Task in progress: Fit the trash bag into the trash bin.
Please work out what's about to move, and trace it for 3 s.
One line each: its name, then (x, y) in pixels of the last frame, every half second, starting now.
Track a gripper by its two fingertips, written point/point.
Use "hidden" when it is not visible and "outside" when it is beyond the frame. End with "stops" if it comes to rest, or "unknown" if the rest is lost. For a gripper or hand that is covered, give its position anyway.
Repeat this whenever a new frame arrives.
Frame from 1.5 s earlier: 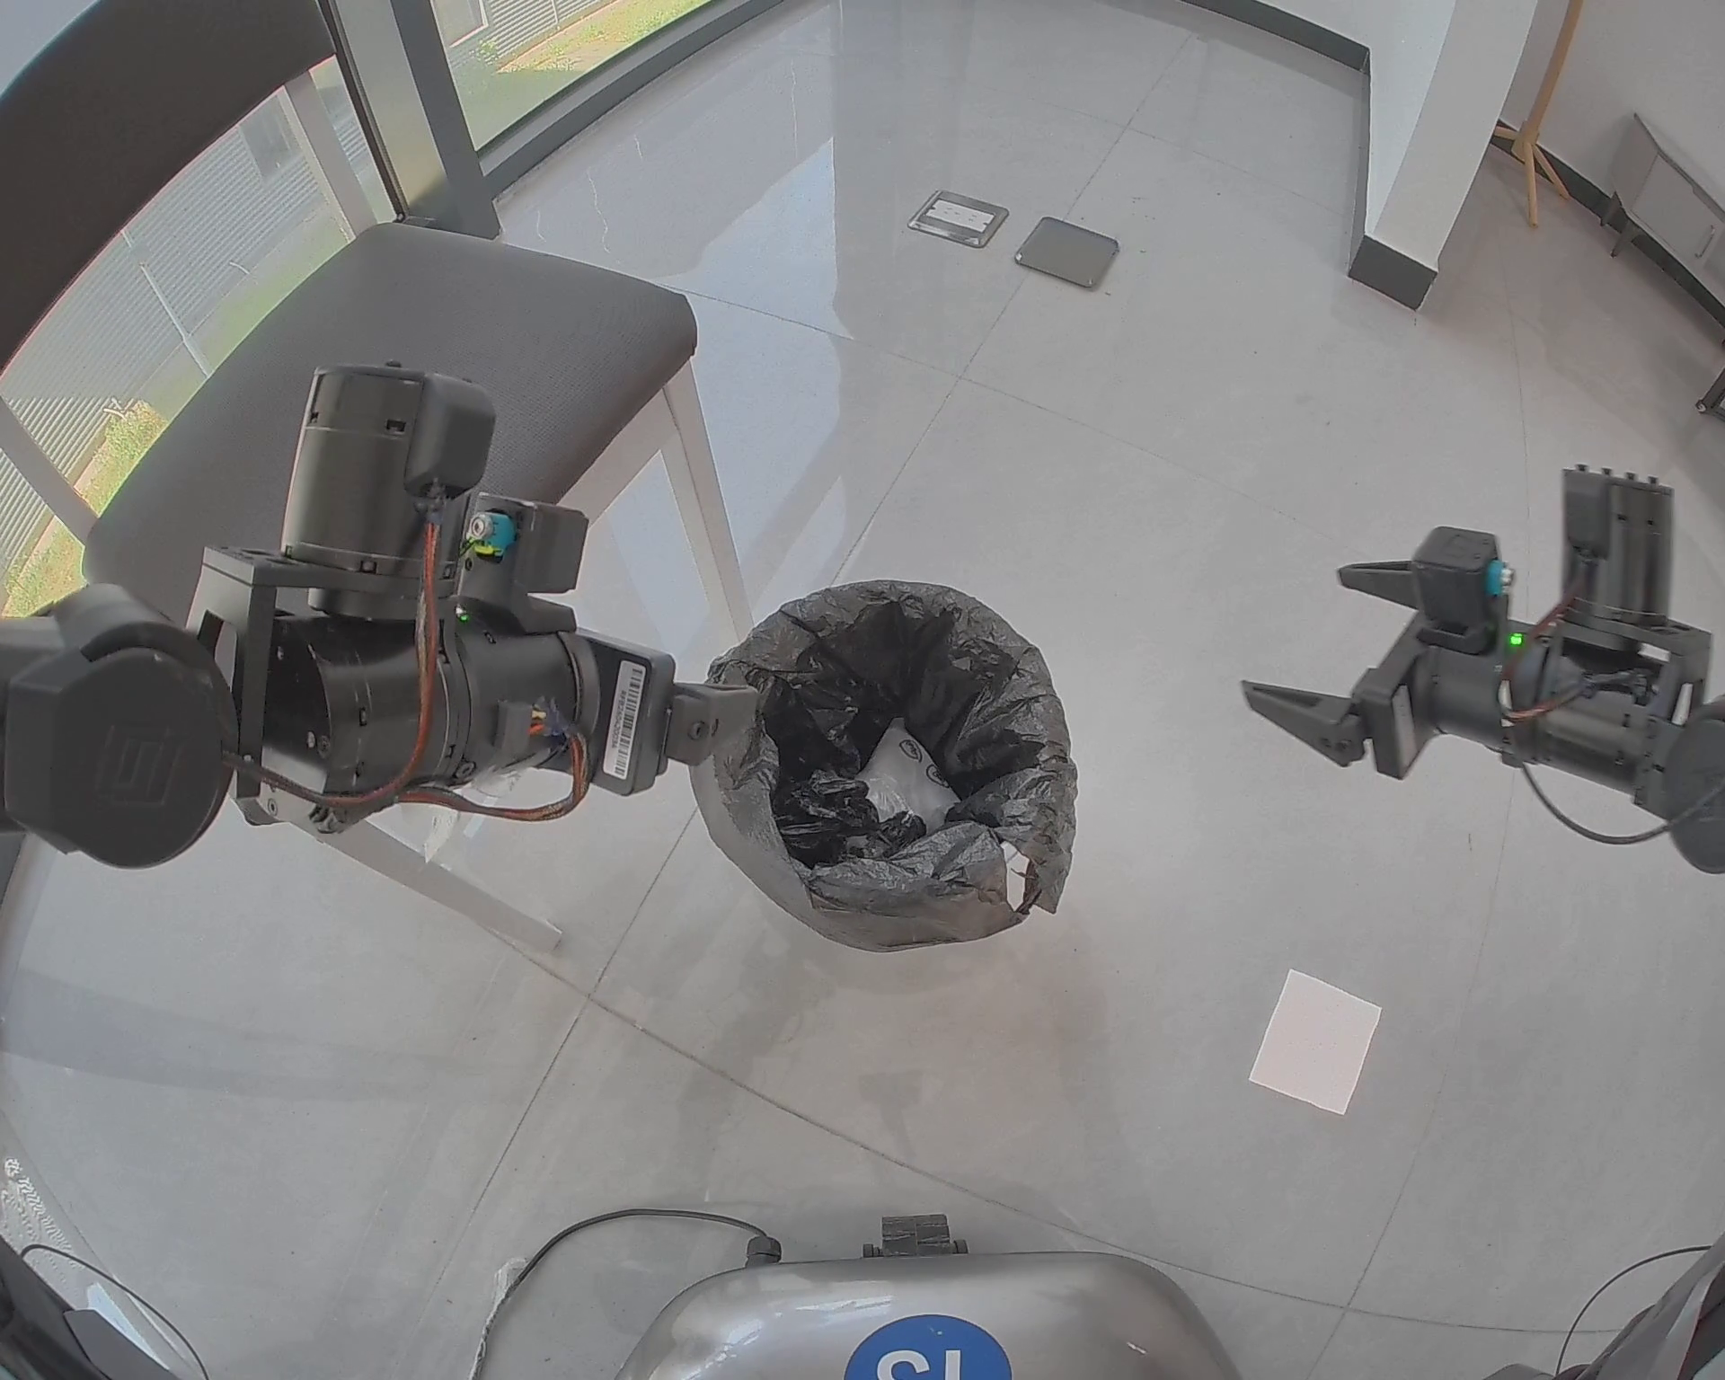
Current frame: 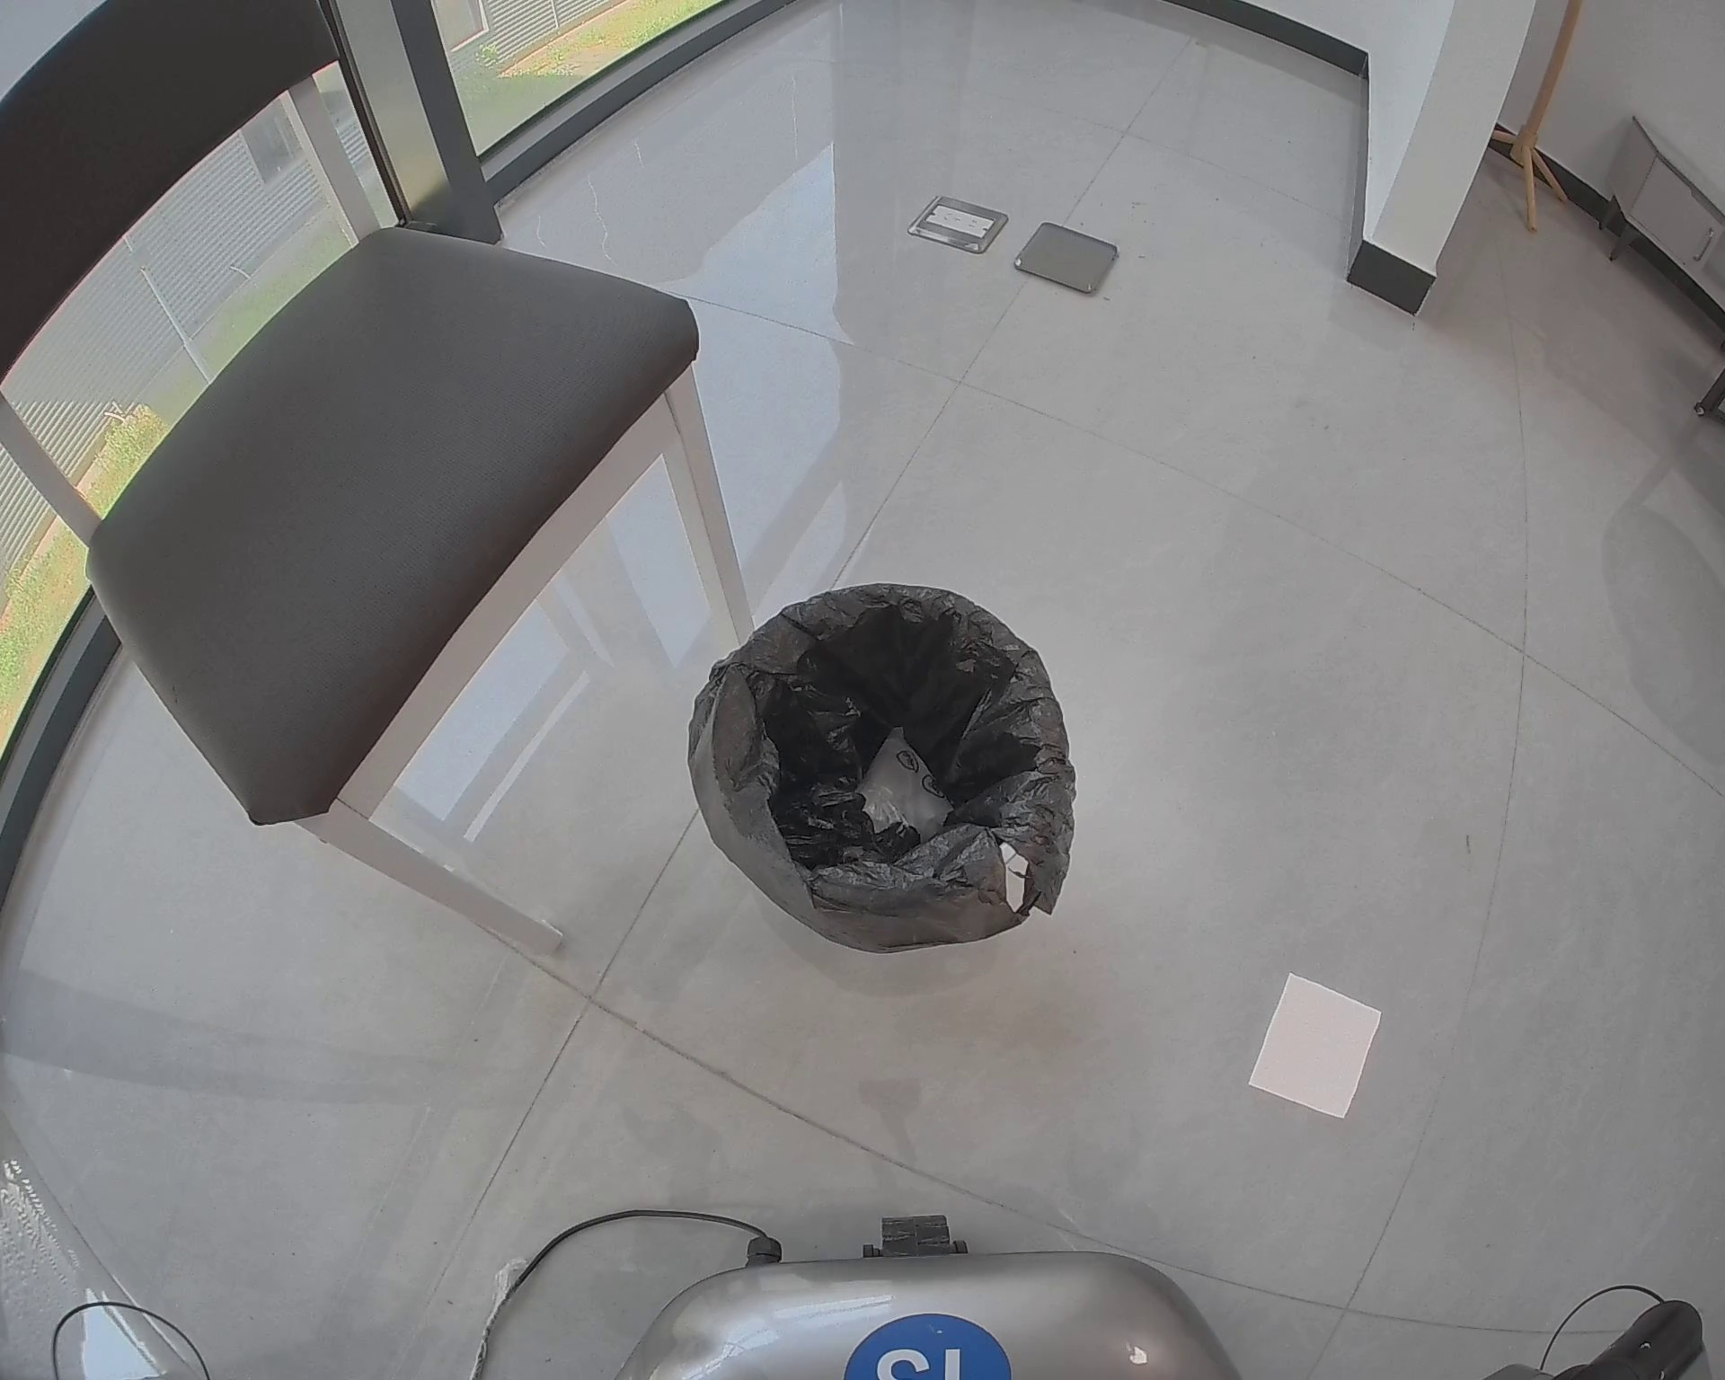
robot's left gripper: outside outside outside outside (1, 1128)/(104, 1167) (91, 1156)/(219, 1228) (92, 1157)/(220, 1228)
robot's right gripper: outside (1673, 1180)/outside (1667, 1119)/outside stops

